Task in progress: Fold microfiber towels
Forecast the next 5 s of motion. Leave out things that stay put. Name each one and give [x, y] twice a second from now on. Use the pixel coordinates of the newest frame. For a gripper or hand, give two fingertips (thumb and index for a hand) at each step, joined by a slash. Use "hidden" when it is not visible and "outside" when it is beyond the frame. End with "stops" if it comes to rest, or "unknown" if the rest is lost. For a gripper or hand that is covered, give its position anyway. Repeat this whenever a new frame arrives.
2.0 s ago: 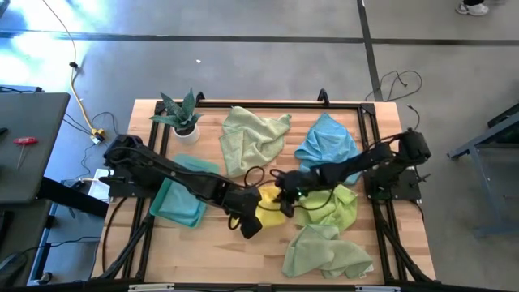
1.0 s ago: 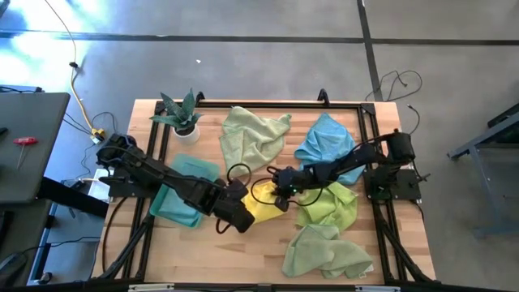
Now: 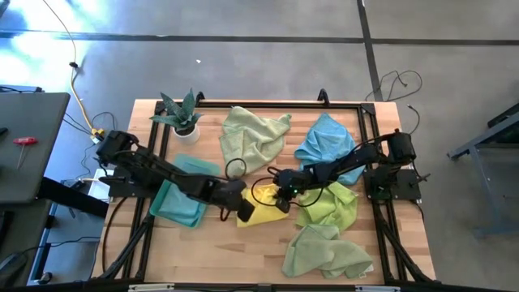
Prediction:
robot's left gripper: [246, 203]/[252, 208] [246, 192]/[251, 197] [249, 194]/[254, 199] [250, 195]/[254, 198] [249, 197]/[249, 197] [240, 196]/[240, 196] [237, 198]/[238, 199] [237, 183]/[242, 188] [250, 213]/[251, 220] [257, 227]/[257, 234] [258, 225]/[258, 232]
robot's right gripper: [275, 198]/[275, 198] [275, 196]/[275, 196] [275, 196]/[275, 196] [275, 196]/[275, 196] [275, 196]/[275, 196] [274, 196]/[274, 196] [274, 197]/[274, 195] [279, 190]/[282, 184] [286, 209]/[284, 200] [280, 218]/[278, 209] [280, 221]/[278, 212]

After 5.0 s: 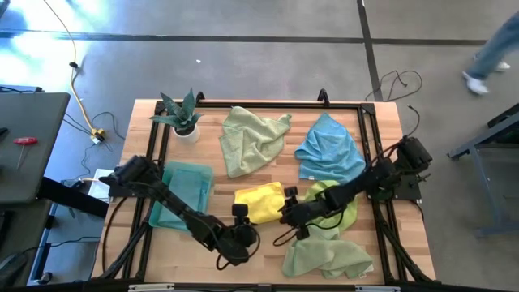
yellow towel: [259, 203] [259, 203] [259, 203] [259, 202] [259, 202] [259, 203] [259, 207] [253, 199] [214, 180] [200, 180] [193, 187]
hand on the left: outside outside outside [470, 21]/[464, 24] [460, 61]/[453, 60] [448, 108]/[442, 107] [457, 154]/[450, 154] [480, 198]/[474, 201] outside outside outside
robot's left gripper: [258, 225]/[258, 232] [264, 218]/[264, 225] [268, 218]/[268, 228] [268, 210]/[269, 223] [264, 205]/[265, 217] [262, 211]/[262, 218] [264, 221]/[264, 221] [255, 204]/[255, 204] [217, 174]/[217, 174] [200, 172]/[200, 172] [194, 181]/[194, 181]
robot's right gripper: [280, 221]/[278, 212] [281, 216]/[279, 208] [279, 218]/[277, 209] [279, 218]/[278, 210] [279, 219]/[278, 210] [279, 219]/[277, 210] [282, 213]/[281, 204] [297, 199]/[297, 190] [301, 198]/[301, 188] [304, 197]/[304, 188] [305, 197]/[305, 188]

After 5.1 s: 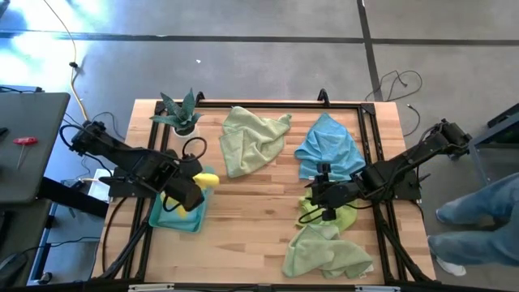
yellow towel: [191, 188] [184, 185] [177, 182] [170, 179] [179, 191] [182, 198] [181, 200] stops
robot's left gripper: [193, 181]/[193, 181] [184, 176]/[184, 176] [175, 165]/[175, 165] [174, 171]/[174, 171] [189, 191]/[189, 191] [197, 203]/[197, 204] [195, 201]/[198, 207] [193, 190]/[197, 199] [181, 192]/[185, 199] [185, 188]/[189, 193] [197, 191]/[200, 197]

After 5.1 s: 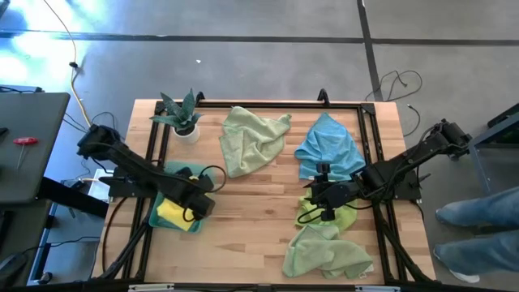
yellow towel: [182, 204] [192, 199] [197, 196] stops
teal plastic tray: [182, 196] [192, 194] [196, 192] stops
hand on the left: outside outside outside [487, 141]/[481, 138] [494, 139]/[488, 134] [502, 135]/[496, 130] [501, 152]/[495, 148] [479, 135]/[472, 130] [452, 108]/[444, 102] outside outside
robot's left gripper: [198, 191]/[201, 197] [210, 184]/[213, 189] [214, 175]/[216, 181] [237, 178]/[239, 185] [246, 176]/[249, 183] [249, 172]/[252, 178] [249, 173]/[252, 179] [248, 173]/[251, 179] [245, 175]/[248, 181] [239, 168]/[243, 174] [240, 151]/[243, 157]
robot's right gripper: [304, 198]/[303, 188] [304, 198]/[303, 188] [304, 198]/[303, 188] [304, 198]/[303, 188] [304, 198]/[303, 188] [304, 198]/[303, 188] [302, 188]/[299, 180] [294, 209]/[291, 199] [286, 179]/[289, 172] [281, 131]/[287, 128] [286, 134]/[288, 127]

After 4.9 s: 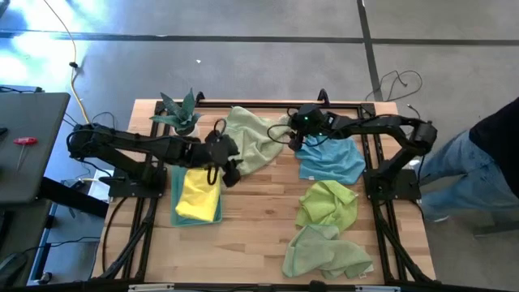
pale green towel: [252, 140] [252, 140] [252, 140] [252, 141] [251, 142] [257, 142] [269, 153] [281, 168] [278, 181] [276, 182] [277, 186]
robot's left gripper: [240, 154]/[243, 160] [235, 141]/[238, 146] [234, 137]/[238, 141] [234, 137]/[238, 142] [234, 137]/[238, 142] [234, 137]/[238, 142] [261, 129]/[261, 137] [266, 125]/[266, 133] [267, 143]/[265, 151] [277, 147]/[273, 155] [278, 165]/[273, 171]
robot's right gripper: [285, 133]/[288, 127] [289, 130]/[291, 123] [282, 129]/[284, 122] [284, 138]/[285, 132] [281, 140]/[282, 139] [276, 113]/[276, 113] [288, 130]/[288, 130] [283, 138]/[283, 138] [296, 159]/[296, 159] [286, 161]/[286, 161] [283, 163]/[283, 163]

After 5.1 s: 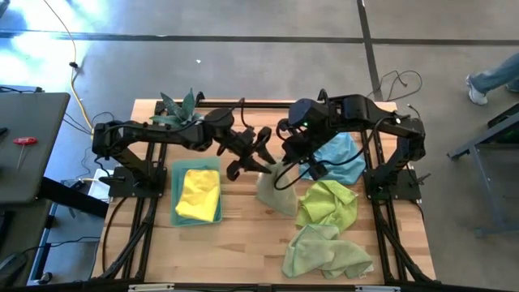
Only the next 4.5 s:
pale green towel: [277, 187] [277, 186] [276, 185] [275, 183] [273, 182] [256, 189] [231, 197] [221, 206] [208, 221] [210, 216]
hand on the left: outside outside outside outside outside outside [465, 180]/[465, 187] [454, 90]/[448, 95] [458, 52]/[452, 56] [479, 38]/[472, 40]
robot's left gripper: [277, 167]/[271, 173] [268, 178]/[263, 183] [265, 181]/[261, 186] [263, 178]/[262, 180] [254, 181]/[254, 181] [238, 179]/[238, 179] [207, 190]/[207, 190] [200, 199]/[200, 199] [191, 209]/[191, 209] [200, 208]/[200, 208]
robot's right gripper: [283, 164]/[283, 164] [286, 163]/[286, 163] [285, 160]/[285, 160] [286, 158]/[286, 158] [290, 157]/[290, 151] [272, 158]/[270, 148] [240, 161]/[235, 152] [228, 179]/[220, 172] [234, 186]/[223, 182] [231, 174]/[222, 169]

